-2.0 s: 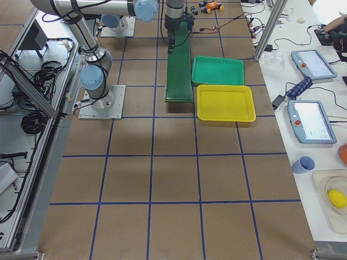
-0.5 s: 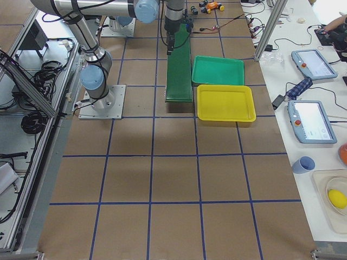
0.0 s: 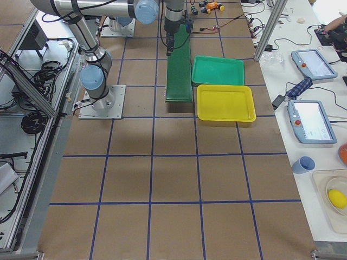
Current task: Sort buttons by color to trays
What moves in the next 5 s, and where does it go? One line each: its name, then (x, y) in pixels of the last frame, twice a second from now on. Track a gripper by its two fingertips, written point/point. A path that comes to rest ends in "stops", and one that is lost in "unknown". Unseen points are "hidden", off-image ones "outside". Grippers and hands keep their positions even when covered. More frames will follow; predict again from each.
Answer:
robot's left gripper: (180, 12)/(179, 16) (181, 10)/(181, 13) (182, 11)/(184, 14) (177, 17)/(182, 19) (174, 20)/(179, 22) (177, 21)/(182, 24) (177, 17)/(186, 21) (188, 4)/(193, 9) (198, 3)/(197, 8) (200, 8)/(194, 11) (197, 12)/(193, 14)

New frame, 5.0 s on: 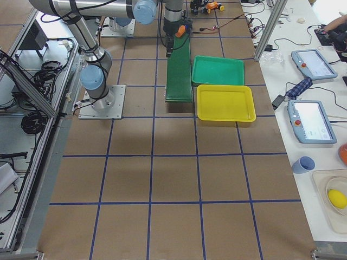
orange cylinder: (181, 31) (181, 33) (181, 34) (181, 36) (181, 37) (181, 39) (181, 41) (181, 42) (181, 44) (181, 46) (181, 48)
robot's left gripper: (197, 12)/(193, 14) (194, 8)/(192, 10) (186, 8)/(187, 10) (180, 17)/(181, 20) (179, 23)/(180, 26) (182, 15)/(186, 21) outside/(197, 5) (205, 2)/(205, 7) (205, 7)/(206, 12) (204, 10)/(205, 14) (203, 11)/(204, 13)
robot's right gripper: (167, 47)/(168, 57) (168, 46)/(169, 56) (170, 46)/(171, 56) (174, 46)/(175, 56) (174, 46)/(175, 57) (174, 47)/(174, 57) (173, 47)/(174, 57) (172, 48)/(173, 58) stops

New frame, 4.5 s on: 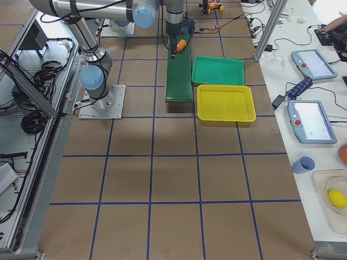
orange cylinder: (181, 45) (181, 47) (181, 49) (181, 51) (180, 52) (180, 54) (179, 56) (178, 58) (178, 60) (178, 61) (178, 63)
green push button: hidden hidden (181, 35) (180, 36) (180, 38) (180, 39) (180, 41) (179, 42) (179, 44) (179, 46) (179, 47)
yellow push button: (205, 10) (200, 9) (195, 8) hidden hidden hidden hidden hidden hidden hidden hidden
robot's left gripper: (204, 9)/(205, 14) (204, 11)/(204, 13) (193, 10)/(193, 12) (180, 16)/(181, 19) (176, 21)/(177, 23) (179, 21)/(181, 24) (187, 6)/(190, 12) outside/(199, 1) outside/(212, 1) (210, 2)/(213, 7) (211, 6)/(213, 10)

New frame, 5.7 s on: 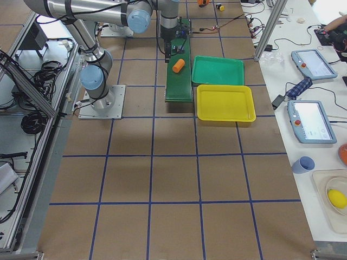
orange cylinder: (178, 66) (178, 68) (178, 69) (178, 71) (178, 73) (178, 75) (178, 78) (178, 80) (178, 82) (178, 84) (178, 86)
green push button: (179, 49) (179, 51) (179, 53) (179, 54) (179, 56) (179, 58) (179, 60) (179, 61) (180, 63) (191, 64) (203, 65)
yellow push button: (182, 34) (182, 36) (182, 37) (182, 38) (182, 40) (182, 42) hidden hidden hidden hidden hidden
orange cylinder with white print: (203, 2) (188, 7) hidden hidden hidden hidden hidden hidden hidden hidden hidden
robot's left gripper: (202, 3)/(205, 5) (188, 7)/(192, 9) (178, 16)/(184, 18) (176, 20)/(182, 22) (175, 17)/(184, 22) (184, 8)/(192, 14) outside/(199, 3) outside/(204, 2) outside/(206, 4) (200, 3)/(205, 8) (202, 5)/(204, 8)
robot's right gripper: (167, 52)/(167, 63) (169, 55)/(168, 66) (171, 53)/(168, 64) (173, 52)/(170, 63) (179, 48)/(176, 58) (180, 48)/(176, 58) (179, 51)/(176, 60) (179, 57)/(176, 65) (178, 62)/(177, 66) (187, 56)/(186, 60) (204, 60)/(204, 64)

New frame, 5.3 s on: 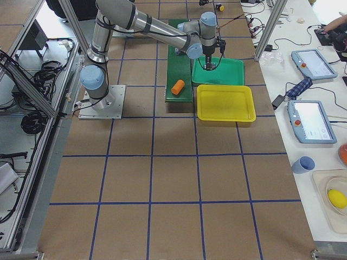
orange cylinder: (178, 87) (178, 89) (178, 91) (178, 96) (178, 106) (175, 115) (169, 121) (162, 127) (159, 130) stops
green push button: (209, 66) (209, 70) (208, 73) stops
yellow push button: (181, 51) (181, 53) (181, 55) (181, 56) (181, 58) (181, 60) (181, 62) (181, 63) (182, 65) (189, 69) (200, 76)
robot's left gripper: (201, 4)/(203, 6) (196, 6)/(198, 9) (187, 17)/(188, 19) (180, 21)/(180, 24) (179, 19)/(179, 24) (197, 5)/(197, 10) outside/(209, 4) outside/(216, 4) (222, 5)/(217, 9) (220, 8)/(217, 10) (217, 6)/(215, 8)
robot's right gripper: (209, 66)/(209, 70) (209, 70)/(209, 74) (206, 58)/(205, 68) (188, 47)/(186, 57) (182, 49)/(179, 58) (183, 52)/(181, 62) (183, 55)/(181, 64) (182, 57)/(181, 66) (179, 63)/(178, 69) (184, 63)/(183, 68) (200, 68)/(199, 73)

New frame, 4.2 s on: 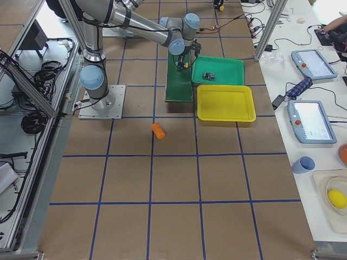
yellow push button: (183, 66) (194, 72) (205, 79) (213, 86) (214, 94) (215, 101) stops
yellow push button: (220, 7) (216, 5) (213, 4) (208, 4) (201, 8) (194, 13) (187, 19) (182, 21) hidden hidden hidden
robot's left gripper: (222, 6)/(217, 10) (218, 8)/(216, 10) (216, 4)/(214, 6) (207, 4)/(206, 6) (199, 8)/(199, 10) (192, 13)/(193, 16) (185, 19)/(187, 22) (180, 21)/(181, 24) (178, 22)/(179, 25) (183, 14)/(185, 20) outside/(190, 4)
robot's right gripper: (180, 64)/(179, 68) (191, 63)/(190, 68) (204, 75)/(204, 79) (211, 87)/(211, 91) (214, 95)/(214, 99) (213, 88)/(214, 98) (210, 79)/(211, 89) (206, 75)/(208, 86) (205, 75)/(206, 86) (203, 73)/(204, 84) (190, 63)/(190, 74)

